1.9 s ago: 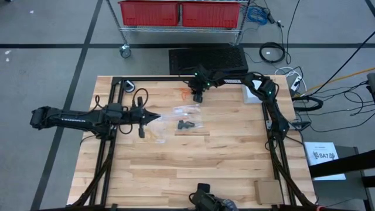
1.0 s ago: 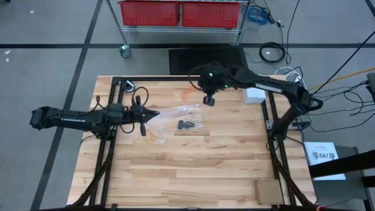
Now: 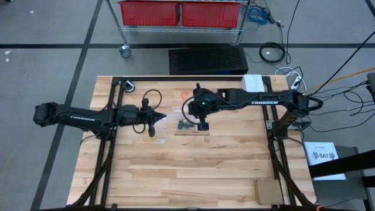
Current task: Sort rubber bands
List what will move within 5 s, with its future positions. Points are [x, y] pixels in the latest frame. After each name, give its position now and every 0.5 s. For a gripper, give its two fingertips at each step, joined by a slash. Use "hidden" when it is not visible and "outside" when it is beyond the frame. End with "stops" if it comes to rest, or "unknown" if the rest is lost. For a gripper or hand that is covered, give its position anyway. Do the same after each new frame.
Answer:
robot's right gripper: [189, 113]/[189, 113] [188, 114]/[188, 114] [188, 117]/[188, 117] [186, 114]/[186, 114] [186, 114]/[186, 114] [187, 115]/[187, 115] [187, 116]/[187, 116] [189, 118]/[189, 118] [190, 118]/[190, 118] [189, 120]/[189, 120] [185, 121]/[185, 121]

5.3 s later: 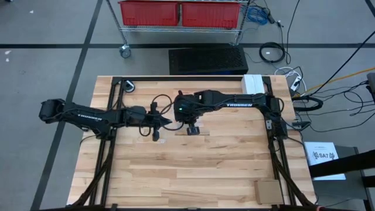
clear zip bag for orange bands: [185, 118] [184, 118] [183, 117] [181, 113] [176, 108] [172, 101] stops
orange rubber band bunch: hidden hidden [187, 119] [186, 116] [182, 110] [178, 103] stops
robot's left gripper: [172, 122]/[172, 122] [172, 120]/[172, 120] [171, 116]/[171, 116] [167, 112]/[167, 112] [161, 105]/[161, 105] [157, 102]/[157, 102] stops
robot's right gripper: [183, 120]/[183, 120] [186, 123]/[185, 118] [192, 113]/[191, 109] [201, 93]/[201, 92] [197, 95]/[197, 92] [191, 94]/[191, 89] [188, 94]/[187, 90] [188, 95]/[188, 93] [190, 91]/[190, 91] [188, 94]/[187, 91] [187, 95]/[187, 91]

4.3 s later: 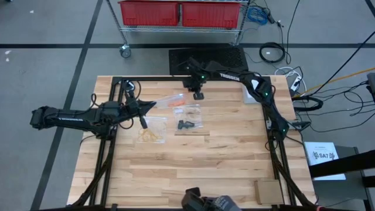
robot's right gripper: [189, 92]/[189, 91] [187, 94]/[186, 90] [188, 96]/[187, 92] [188, 96]/[187, 95] [191, 93]/[191, 93] [190, 92]/[190, 92] [199, 92]/[199, 91] [189, 95]/[188, 91] [188, 93]/[188, 92] [197, 94]/[197, 94] [203, 94]/[203, 93]

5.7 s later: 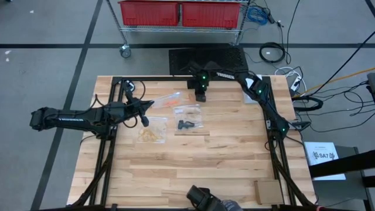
clear zip bag for orange bands: [169, 100] [169, 100] [171, 103] [174, 104] stops
orange rubber band: [192, 96] [193, 86] [185, 92] hidden hidden hidden hidden hidden hidden hidden hidden
robot's left gripper: [153, 101]/[154, 101] [153, 101]/[154, 101] [156, 103]/[156, 103] [159, 103]/[159, 103] stops
robot's right gripper: [196, 98]/[196, 97] [198, 88]/[198, 88] [186, 84]/[186, 84] [176, 92]/[176, 92] [173, 94]/[173, 94] [171, 98]/[171, 98] [171, 99]/[171, 99] [172, 98]/[172, 98] [174, 100]/[174, 100] stops

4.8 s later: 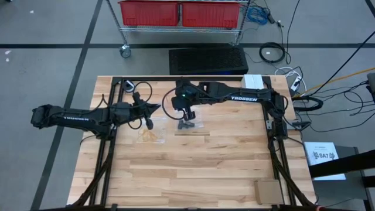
clear zip bag for orange bands: [175, 107] [176, 107] [177, 109] [178, 110] [179, 112] [182, 114] [186, 116] [190, 117] [209, 116] [229, 123] [228, 139]
orange rubber band bunch: hidden hidden hidden hidden [183, 114] [185, 116] [190, 119] [196, 121] hidden hidden [233, 145]
orange rubber band: hidden hidden hidden hidden [182, 113] [185, 115] [189, 117] [194, 119] hidden hidden [233, 141]
robot's left gripper: [160, 105]/[160, 105] [162, 106]/[162, 106] [162, 106]/[162, 106] [162, 106]/[162, 106] [163, 108]/[163, 108] [168, 112]/[168, 112] [172, 114]/[172, 114] [175, 111]/[176, 112] stops
robot's right gripper: [176, 100]/[176, 100] [175, 103]/[175, 102] [176, 104]/[176, 99] [193, 100]/[192, 95] [196, 111]/[196, 107] [195, 112]/[196, 107] [193, 112]/[193, 112] [194, 116]/[194, 116] [213, 115]/[213, 115] [237, 117]/[237, 117] [220, 130]/[221, 130]

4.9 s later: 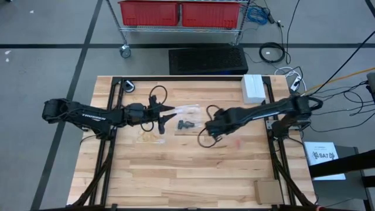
clear zip bag for orange bands: [231, 138] [219, 144] [220, 142] [219, 142] [219, 142] [219, 143] [219, 143] [213, 140] [204, 135] [192, 130] [191, 130]
orange rubber band bunch: [237, 144] [217, 149] [219, 151] [219, 151] [219, 152] [219, 152] [219, 152] [211, 149] [201, 142] [190, 135] [190, 137]
orange rubber band: [236, 141] [220, 144] [222, 143] [221, 143] [221, 144] [221, 145] [221, 145] [214, 144] [203, 139] [192, 133] [191, 135]
robot's left gripper: [175, 108]/[176, 114] [175, 109]/[176, 115] [175, 113]/[176, 119] [175, 113]/[176, 119] [175, 112]/[176, 118] [175, 112]/[176, 118] [175, 113]/[176, 119] [175, 113]/[176, 119] [175, 117]/[175, 119] [182, 122]/[182, 127] [186, 125]/[186, 131]
robot's right gripper: [227, 127]/[228, 127] [204, 137]/[208, 133] [215, 133]/[219, 125] [213, 129]/[213, 123] [211, 128]/[211, 128] [209, 131]/[209, 128] [210, 132]/[209, 127] [209, 131]/[209, 131] [206, 126]/[206, 126] [199, 126]/[199, 126] [199, 124]/[199, 124]

